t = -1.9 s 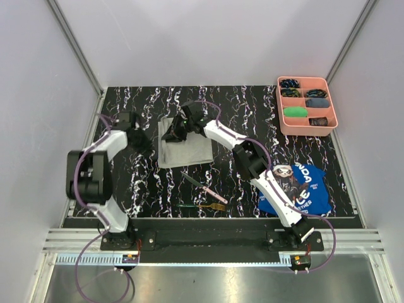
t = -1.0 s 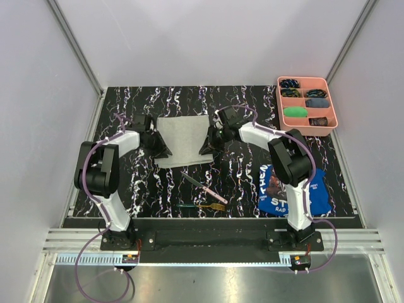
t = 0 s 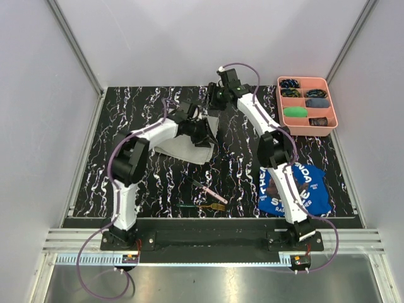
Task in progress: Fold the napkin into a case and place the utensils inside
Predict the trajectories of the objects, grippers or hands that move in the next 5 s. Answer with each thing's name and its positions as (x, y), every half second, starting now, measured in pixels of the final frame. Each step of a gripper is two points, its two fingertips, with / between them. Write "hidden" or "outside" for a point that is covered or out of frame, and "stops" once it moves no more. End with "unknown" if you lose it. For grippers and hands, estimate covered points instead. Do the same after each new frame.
robot's left gripper: (211, 145)/(216, 143) (152, 128)/(160, 123) (152, 142)/(159, 138) (151, 152)/(158, 148) (152, 149)/(158, 146) (153, 149)/(159, 146) (154, 153)/(160, 149) (155, 152)/(162, 148) (155, 146)/(161, 142) (152, 148)/(158, 144) (158, 139)/(158, 139)
robot's right gripper: (202, 107)/(210, 109) (208, 143)/(217, 149) (202, 155)/(211, 164) (199, 158)/(204, 163) (201, 159)/(206, 164) (204, 161)/(206, 163) (205, 161)/(205, 161) (203, 155)/(203, 155) (203, 155)/(203, 155) (203, 155)/(203, 155) (205, 146)/(205, 146)

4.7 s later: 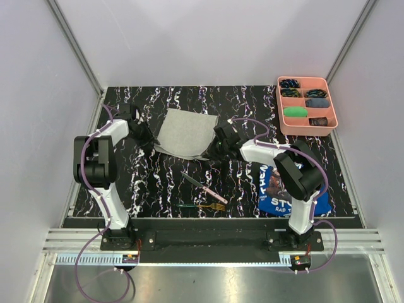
grey cloth napkin: (187, 134) (187, 134) (187, 134) (187, 133) (187, 133) (187, 133) (187, 133) (187, 133) (187, 133) (189, 125) (190, 121)
robot's left gripper: (154, 147)/(159, 144) (161, 121)/(161, 121) (166, 100)/(166, 100) (166, 115)/(166, 115) (164, 128)/(164, 128) (163, 127)/(163, 127) (163, 133)/(163, 133) (162, 133)/(162, 133) (162, 130)/(162, 130) (166, 92)/(166, 92) (166, 70)/(166, 70)
robot's right gripper: (203, 155)/(203, 155) (210, 122)/(210, 122) (209, 109)/(209, 109) (191, 142)/(191, 142) (192, 150)/(192, 150) (192, 152)/(195, 154) (191, 149)/(195, 153) (195, 151)/(195, 151) (201, 137)/(201, 137) (216, 94)/(216, 94) (212, 84)/(212, 84)

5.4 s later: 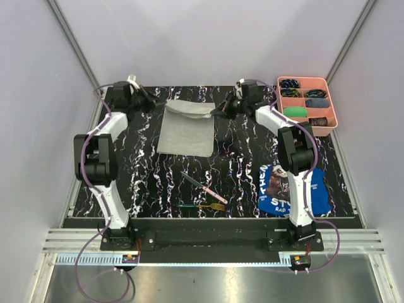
grey cloth napkin: (187, 128) (187, 133) (187, 134) (186, 135) (186, 136) (185, 136) (185, 136) (185, 136) (185, 137) (185, 138) (186, 140)
robot's left gripper: (165, 101)/(165, 101) (162, 138)/(162, 138) (160, 147)/(160, 147) (161, 152)/(161, 152) (156, 157)/(163, 152) (155, 156)/(161, 151) (157, 156)/(161, 153) (158, 157)/(161, 155) (160, 158)/(161, 157) (158, 161)/(163, 158) (162, 120)/(163, 119)
robot's right gripper: (212, 114)/(212, 114) (209, 138)/(209, 138) (209, 141)/(209, 141) (209, 143)/(209, 143) (213, 146)/(218, 148) (212, 142)/(218, 144) (212, 145)/(216, 147) (210, 148)/(213, 149) (211, 149)/(212, 149) (212, 153)/(214, 154) (199, 117)/(209, 120)

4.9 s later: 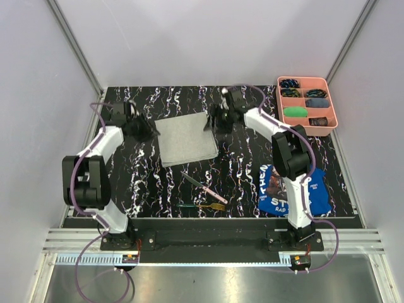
robot's left gripper: (155, 137)/(159, 134) (168, 125)/(168, 125) (162, 133)/(163, 132) (163, 154)/(165, 152) (170, 167)/(172, 166) (169, 168)/(171, 166) (167, 165)/(167, 165) (164, 166)/(165, 165) stops
robot's right gripper: (205, 130)/(216, 133) (191, 116)/(192, 117) (193, 114)/(194, 114) (195, 115)/(197, 117) (208, 127)/(213, 129) (212, 147)/(215, 148) (213, 150)/(216, 151) (213, 152)/(216, 153) stops

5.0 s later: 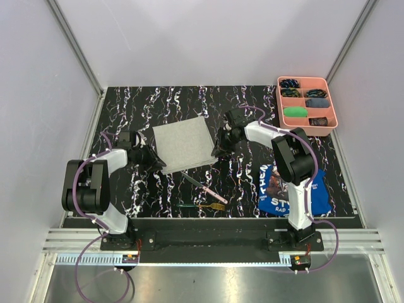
robot's left gripper: (162, 167)/(165, 165) (162, 168)/(165, 166) (160, 166)/(163, 163) (161, 166)/(163, 164) (161, 167)/(163, 165) (162, 167)/(163, 165) (162, 167)/(163, 165) (156, 166)/(161, 161) (155, 137)/(159, 132) (168, 131)/(171, 128) (173, 135)/(176, 132)
robot's right gripper: (213, 155)/(216, 156) (214, 156)/(214, 156) (204, 144)/(204, 144) (177, 135)/(177, 135) (166, 130)/(166, 130) (164, 129)/(164, 129) (161, 126)/(161, 126) (158, 123)/(160, 124) (174, 109)/(177, 112) (195, 115)/(196, 115) (192, 120)/(192, 120)

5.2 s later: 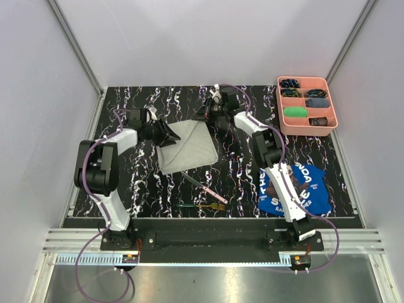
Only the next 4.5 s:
robot's left gripper: (176, 142)/(179, 138) (172, 158)/(176, 155) (167, 166)/(170, 163) (164, 164)/(169, 159) (158, 126)/(161, 124) (157, 128)/(161, 126) (159, 130)/(161, 129) (158, 126)/(158, 126) (153, 124)/(153, 124) (150, 131)/(155, 127)
robot's right gripper: (191, 119)/(192, 119) (192, 122)/(192, 122) (193, 125)/(193, 125) (191, 123)/(194, 125) (198, 128)/(201, 130) (202, 150)/(202, 150) (202, 149)/(202, 149) (202, 149)/(202, 149) (202, 149)/(202, 149) (197, 137)/(197, 137)

